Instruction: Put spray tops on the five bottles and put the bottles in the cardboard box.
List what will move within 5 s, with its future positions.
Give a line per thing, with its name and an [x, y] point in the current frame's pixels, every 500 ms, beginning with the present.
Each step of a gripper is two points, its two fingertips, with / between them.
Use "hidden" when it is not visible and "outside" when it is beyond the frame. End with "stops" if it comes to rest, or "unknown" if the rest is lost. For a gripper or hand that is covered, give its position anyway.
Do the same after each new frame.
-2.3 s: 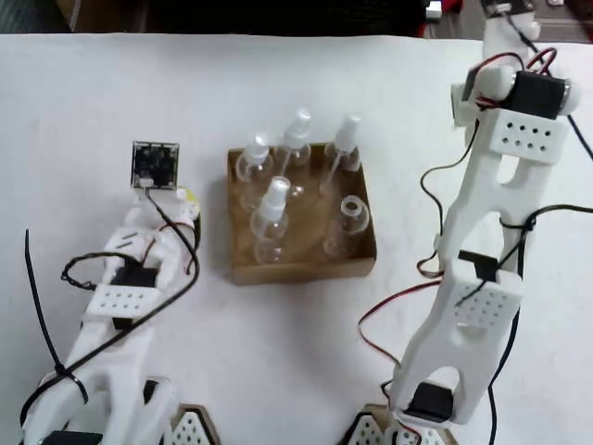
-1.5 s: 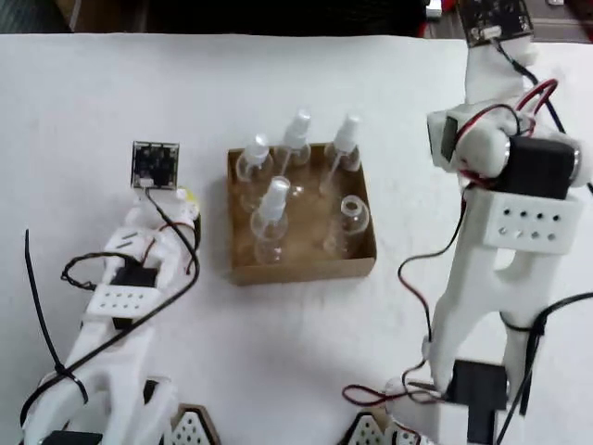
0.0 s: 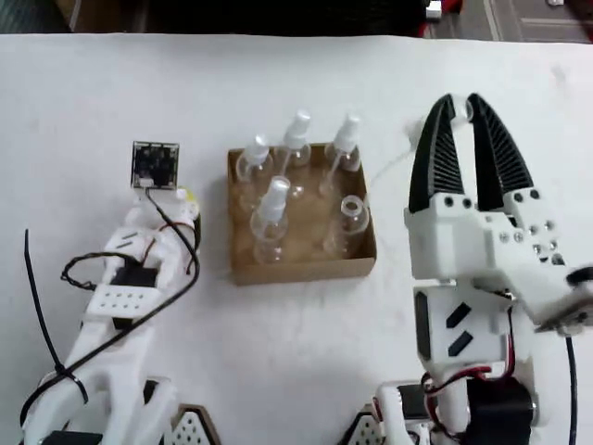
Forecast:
white spray top with tube: [432, 127] [408, 126] [385, 125] [386, 128] [388, 128] [383, 148] [373, 172] [365, 184] [362, 191] [362, 192] [357, 195]
right gripper: [448, 95]/[473, 94] [416, 92]/[440, 92] [385, 90]/[406, 90] [388, 95]/[410, 94] [396, 95]/[417, 95] [385, 118]/[405, 118] [374, 140]/[392, 140] [363, 152]/[380, 152] [359, 162]/[383, 163] [357, 172]/[399, 172] [354, 179]/[403, 176]

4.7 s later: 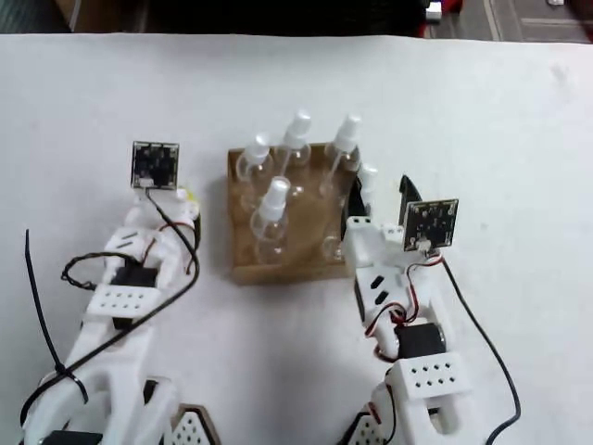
white spray top with tube: [361, 192] [353, 197] [346, 203] stops
left gripper: [176, 189]/[184, 190] [176, 189]/[184, 190] [176, 189]/[184, 190] [117, 155]/[126, 155] [57, 121]/[68, 120] [17, 268]/[28, 270] [56, 286]/[67, 290] [121, 262]/[131, 266] [165, 274]/[172, 277] [168, 288]/[176, 291] [170, 297]/[178, 299]
right gripper: [357, 176]/[405, 175] [352, 181]/[402, 176] [347, 185]/[398, 177] [390, 198]/[440, 189] [433, 211]/[481, 201] [461, 292]/[482, 288] [450, 307]/[463, 304] [421, 276]/[432, 274] [382, 273]/[392, 270] [377, 294]/[387, 291] [374, 307]/[384, 303]

